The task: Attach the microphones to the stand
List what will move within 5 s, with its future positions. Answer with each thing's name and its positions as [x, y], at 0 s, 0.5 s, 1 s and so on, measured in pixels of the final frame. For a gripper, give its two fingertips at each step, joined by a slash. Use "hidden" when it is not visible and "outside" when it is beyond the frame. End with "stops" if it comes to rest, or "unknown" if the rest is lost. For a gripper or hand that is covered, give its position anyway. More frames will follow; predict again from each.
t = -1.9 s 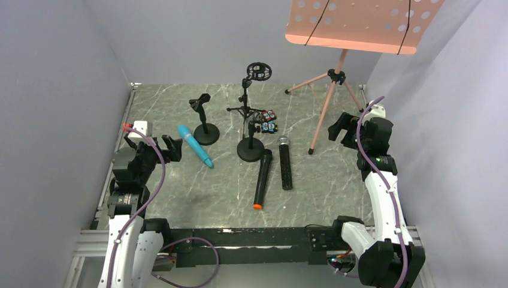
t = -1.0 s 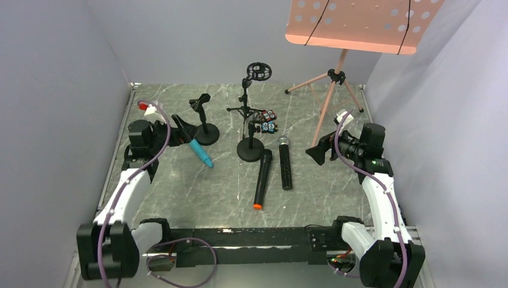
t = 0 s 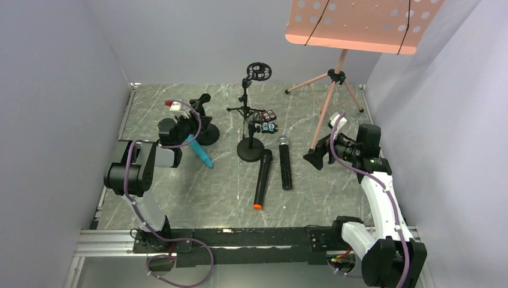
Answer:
black round-base stand with spring clip: [205, 123] [215, 120] [229, 155] [232, 175] stops
robot's left gripper: [204, 116]/[212, 117] [213, 111]/[216, 112] [231, 142]/[234, 146] [235, 167]/[238, 171] [228, 160]/[241, 174] [205, 159]/[224, 171] [184, 157]/[207, 161] [176, 151]/[192, 140] [183, 146]/[199, 136] [186, 151]/[200, 143] [187, 145]/[198, 139]
robot's right gripper: [304, 156]/[318, 142] [304, 156]/[318, 142] [303, 156]/[317, 142] [302, 157]/[316, 143] [302, 158]/[315, 144] [299, 159]/[311, 147] stops

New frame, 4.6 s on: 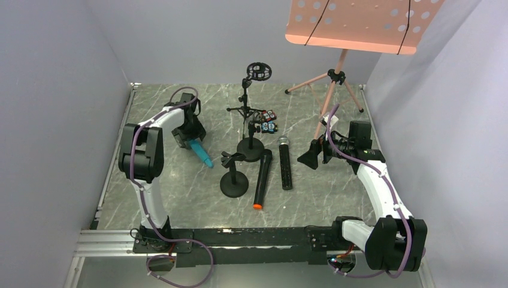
blue microphone: [195, 146] [194, 133] [193, 121] [208, 117] [247, 123] [262, 113] [270, 109] [271, 108] [267, 120] [259, 134] [252, 147]
robot's left gripper: [187, 148]/[201, 141] [189, 144]/[196, 140] [185, 137]/[192, 134] [213, 111]/[220, 117] [252, 116]/[256, 126] [268, 105]/[272, 113] [277, 102]/[280, 111] [278, 101]/[281, 108] [242, 124]/[252, 151] [218, 160]/[229, 184] [218, 150]/[226, 170]
robot's right gripper: [298, 158]/[310, 147] [298, 158]/[310, 146] [299, 159]/[311, 146] [302, 135]/[312, 116] [291, 130]/[293, 107] [274, 144]/[275, 121] [267, 143]/[265, 123] [265, 142]/[264, 135] [269, 149]/[268, 141] [262, 164]/[260, 155] [261, 168]/[259, 160]

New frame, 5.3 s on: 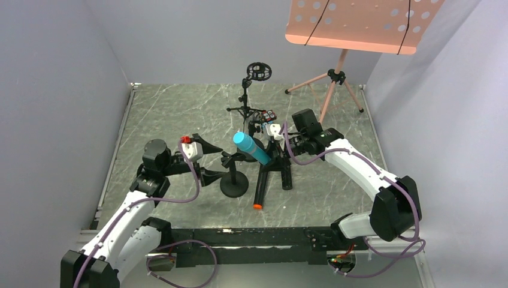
blue microphone: [252, 149] [251, 148] [248, 146] [244, 144] [242, 143] [244, 142] [246, 142] [249, 139] stops
robot's left gripper: [222, 150]/[227, 173] [225, 151]/[229, 170] [226, 153]/[229, 166] [226, 154]/[228, 166] [225, 148]/[230, 169] [228, 158]/[229, 164] [228, 159]/[229, 161] [224, 145]/[230, 169] [232, 139]/[234, 160] [234, 146]/[234, 158] [233, 147]/[234, 159]
robot's right gripper: [261, 170]/[259, 162] [260, 171]/[258, 163] [258, 171]/[256, 164] [253, 166]/[251, 159] [252, 167]/[250, 159] [251, 167]/[249, 160] [250, 169]/[248, 161] [255, 162]/[253, 155] stops

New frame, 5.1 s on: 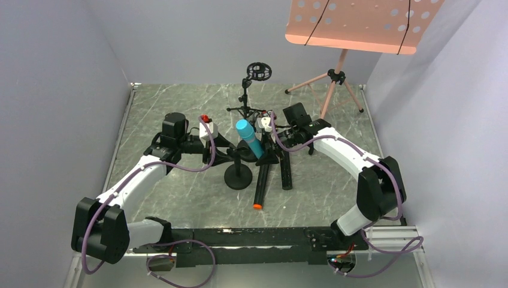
blue microphone: [249, 139] [249, 140] [249, 139] [248, 137] [248, 137] [249, 138] [248, 142] [241, 146] [238, 145] [241, 146] [242, 147]
robot's left gripper: [233, 147]/[234, 159] [234, 140]/[235, 160] [235, 146]/[235, 156] [234, 145]/[235, 157] [233, 145]/[234, 163] [233, 151]/[233, 158] [233, 150]/[233, 158] [233, 150]/[233, 157] [232, 143]/[234, 164] [222, 140]/[230, 162] [217, 143]/[226, 167]
robot's right gripper: [256, 164]/[254, 156] [256, 164]/[254, 157] [256, 163]/[254, 156] [254, 162]/[252, 154] [253, 163]/[251, 155] [254, 161]/[253, 154] [253, 164]/[251, 157] [248, 170]/[246, 163] [246, 169]/[245, 162] [252, 172]/[250, 152] [270, 173]/[266, 149]

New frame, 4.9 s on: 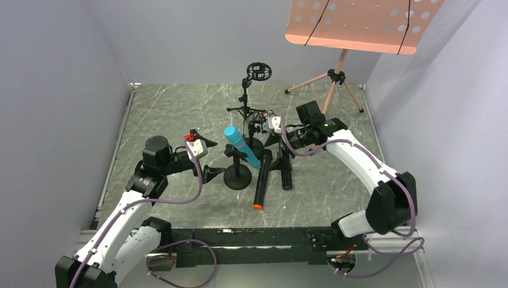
blue microphone: [242, 147] [242, 147] [242, 147] [243, 147] [233, 142] [198, 115] [167, 83] [158, 72] [159, 75] stops
black round-base stand with spring clip: [237, 169] [237, 169] [237, 169] [237, 169] [229, 165] [198, 143] [172, 116] [165, 104] stops
robot's left gripper: [217, 144]/[226, 168] [229, 167]/[239, 187] [229, 153]/[243, 170] [234, 156]/[243, 166] [236, 160]/[238, 161] [193, 135]/[197, 137] [162, 99]/[166, 100] [161, 94]/[164, 95] [152, 106]/[172, 106] [140, 115]/[163, 111] [176, 136]/[192, 135]
robot's right gripper: [268, 169]/[264, 147] [287, 171]/[288, 147] [287, 170]/[288, 147] [287, 171]/[288, 147] [288, 171]/[288, 148] [288, 174]/[288, 151] [288, 175]/[288, 152] [288, 175]/[287, 153] [289, 175]/[288, 153] [296, 168]/[299, 146] [305, 162]/[312, 144]

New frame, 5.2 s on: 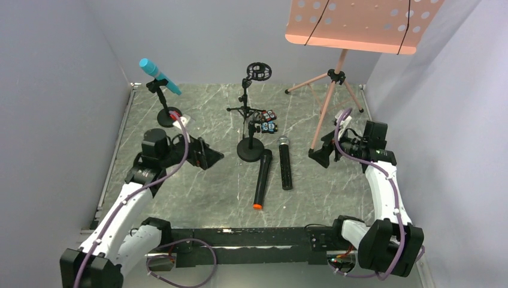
black round-base stand with ring holder: [251, 141] [251, 141] [251, 141] [251, 141] [251, 141] [246, 146] [237, 164] [235, 181] stops
robot's left gripper: [208, 145]/[222, 154] [232, 141]/[246, 150] [246, 132]/[257, 140] [252, 133]/[258, 138] [255, 132]/[259, 135] [249, 137]/[252, 140] [239, 162]/[241, 166] [241, 172]/[243, 177] [224, 159]/[238, 176] [206, 153]/[225, 162] [240, 131]/[262, 142]
robot's right gripper: [309, 154]/[321, 139] [317, 149]/[331, 136] [317, 150]/[331, 137] [317, 150]/[331, 137] [316, 150]/[330, 136] [316, 152]/[329, 137] stops

